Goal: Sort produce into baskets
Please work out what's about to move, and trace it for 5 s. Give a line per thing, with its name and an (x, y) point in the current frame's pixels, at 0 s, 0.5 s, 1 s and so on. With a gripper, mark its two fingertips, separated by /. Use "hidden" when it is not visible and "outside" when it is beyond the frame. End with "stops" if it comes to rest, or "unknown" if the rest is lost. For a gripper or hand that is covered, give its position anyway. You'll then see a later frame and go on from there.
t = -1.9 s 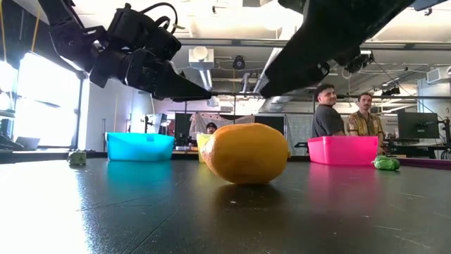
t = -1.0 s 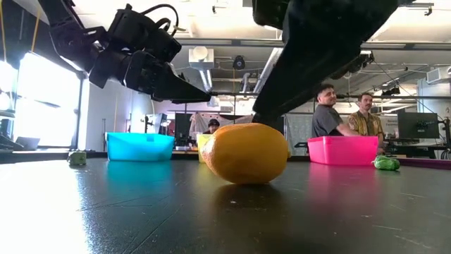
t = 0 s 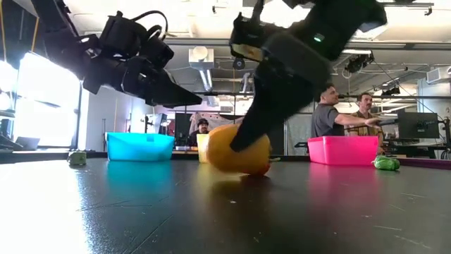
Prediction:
orange citrus fruit: (238, 150) (225, 126) (217, 121) (215, 133) (216, 140) (216, 145) stops
left gripper: (202, 102)/(202, 99) (186, 87)/(187, 84) (177, 78)/(178, 75) (178, 78)/(178, 76) (177, 79)/(178, 77) (177, 82)/(177, 79) (175, 85)/(177, 82) (174, 88)/(176, 85) (174, 89)/(175, 86) (173, 91)/(175, 88) (171, 92)/(172, 89)
right gripper: (235, 150)/(238, 145) (218, 122)/(232, 123) (207, 114)/(229, 119) (205, 127)/(226, 131) (206, 132)/(228, 134) (206, 124)/(221, 126) (222, 119)/(225, 118) (250, 110)/(254, 108) (332, 126)/(337, 124) (360, 141)/(366, 137) (378, 165)/(383, 161)

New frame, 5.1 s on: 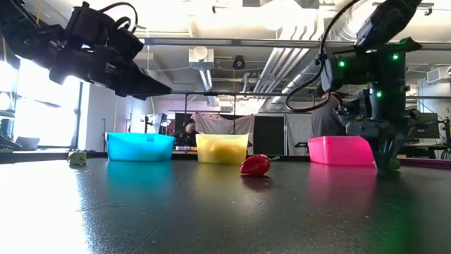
green pepper: (387, 163) (345, 131) hidden hidden hidden hidden hidden hidden hidden hidden hidden
red pepper: (256, 165) (256, 165) (256, 165) (256, 165) (256, 165) (256, 165) (256, 165) (256, 165) (253, 165) (237, 141) (215, 101)
right gripper: (382, 170)/(387, 167) (341, 137)/(347, 135) (325, 138)/(331, 138) (325, 134)/(332, 134) (318, 118)/(323, 118) (294, 108)/(298, 107) (285, 119)/(289, 118) (275, 148)/(279, 146) (267, 160)/(272, 159) (250, 135)/(253, 135) (227, 94)/(229, 93)

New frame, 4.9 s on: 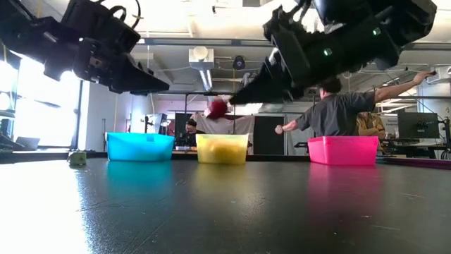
red pepper: (218, 109) (205, 77) (203, 69) (202, 66) (199, 77) (150, 107) hidden hidden hidden hidden hidden
left gripper: (168, 89)/(169, 85) (184, 88)/(191, 82) (193, 79)/(194, 69) (198, 75)/(196, 65) (197, 84)/(195, 76) (149, 111)/(147, 105) (144, 138)/(151, 135) (146, 135)/(149, 133) (143, 126)/(146, 124) (107, 130)/(118, 127) (68, 156)/(87, 152)
right gripper: (230, 102)/(232, 100) (217, 71)/(218, 68) (216, 65)/(216, 61) (217, 68)/(218, 65) (221, 82)/(222, 79) (225, 94)/(225, 91) (227, 98)/(228, 95) (228, 101)/(229, 98) (229, 104)/(230, 101) (229, 105)/(230, 102) (230, 108)/(231, 106)

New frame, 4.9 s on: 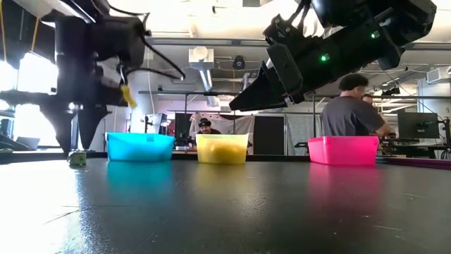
pale green pepper: (77, 158) (75, 158) (60, 159) (119, 116) (178, 72) (215, 43) (217, 40) (227, 46) (256, 54) hidden hidden
left gripper: (67, 154)/(86, 150) (73, 165)/(92, 160) (75, 165)/(79, 164) (130, 115)/(134, 112) (186, 65)/(188, 61) (221, 30)/(222, 26) (225, 24)/(226, 20) (227, 26)/(228, 20) (225, 27)/(223, 18) (226, 35)/(224, 26) (229, 45)/(227, 37)
right gripper: (230, 107)/(230, 104) (232, 113)/(233, 110) (233, 114)/(233, 111) (226, 88)/(231, 93) (220, 63)/(229, 75) (215, 41)/(226, 59) (212, 35)/(220, 49) (222, 44)/(225, 51) (251, 52)/(254, 58) (282, 85)/(286, 89) (315, 123)/(319, 125)

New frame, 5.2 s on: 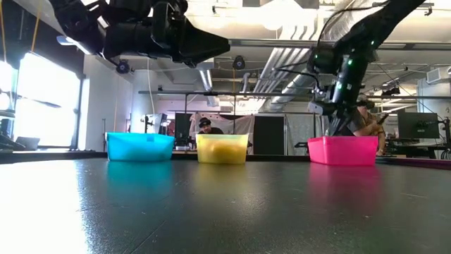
left gripper: (230, 49)/(228, 41) (229, 50)/(228, 42) (221, 61)/(221, 54) outside outside outside outside outside outside outside (60, 132)/(69, 123)
right gripper: (328, 139)/(332, 140) (330, 147)/(342, 147) (330, 147)/(345, 147) (313, 132)/(323, 131) (296, 117)/(301, 116) (290, 110)/(292, 109) stops

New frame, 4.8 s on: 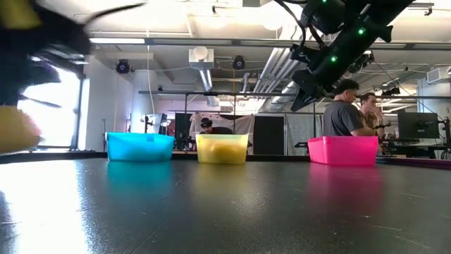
yellow citrus fruit: (13, 130) (156, 125) (181, 129) (206, 133) (210, 134) (210, 138) (209, 142) stops
left gripper: (0, 134)/(11, 123) (149, 130)/(156, 123) (177, 132)/(178, 127) (205, 135)/(199, 131) (210, 135)/(202, 132) (215, 135)/(207, 132) (220, 136)/(213, 133) (220, 136)/(214, 135) (225, 129)/(220, 128) (244, 113)/(241, 111) (270, 92)/(268, 90)
right gripper: (291, 110)/(294, 109) (293, 111)/(296, 111) (293, 112)/(296, 111) (294, 112)/(297, 111) (294, 112)/(297, 111) (294, 112)/(297, 111) (294, 112)/(297, 111) (294, 112)/(297, 111) (295, 113)/(298, 112) (291, 117)/(294, 116) (285, 118)/(288, 118)

